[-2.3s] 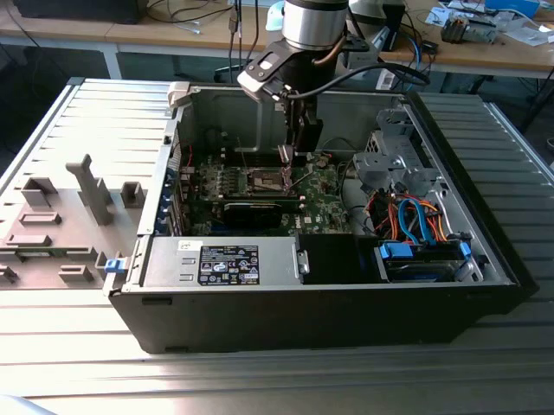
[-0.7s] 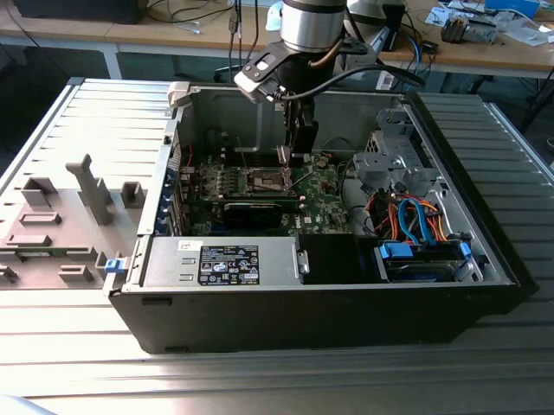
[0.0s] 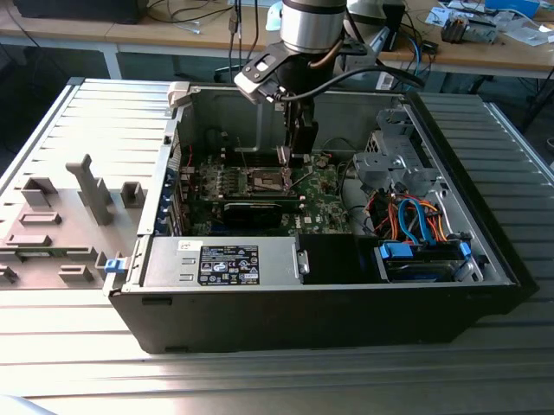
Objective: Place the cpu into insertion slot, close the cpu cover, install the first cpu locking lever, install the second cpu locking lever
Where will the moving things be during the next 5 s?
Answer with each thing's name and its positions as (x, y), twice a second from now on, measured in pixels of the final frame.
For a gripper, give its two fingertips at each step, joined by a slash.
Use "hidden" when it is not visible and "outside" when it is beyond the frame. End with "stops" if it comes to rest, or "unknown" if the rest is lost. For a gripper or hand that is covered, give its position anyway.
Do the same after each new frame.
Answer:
gripper: (296, 172)/(292, 155) (295, 171)/(291, 153) (294, 170)/(291, 153) (294, 170)/(290, 153) (293, 173)/(289, 155) (292, 173)/(288, 156) (292, 174)/(288, 156) (292, 177)/(288, 159) (291, 181)/(288, 163) stops

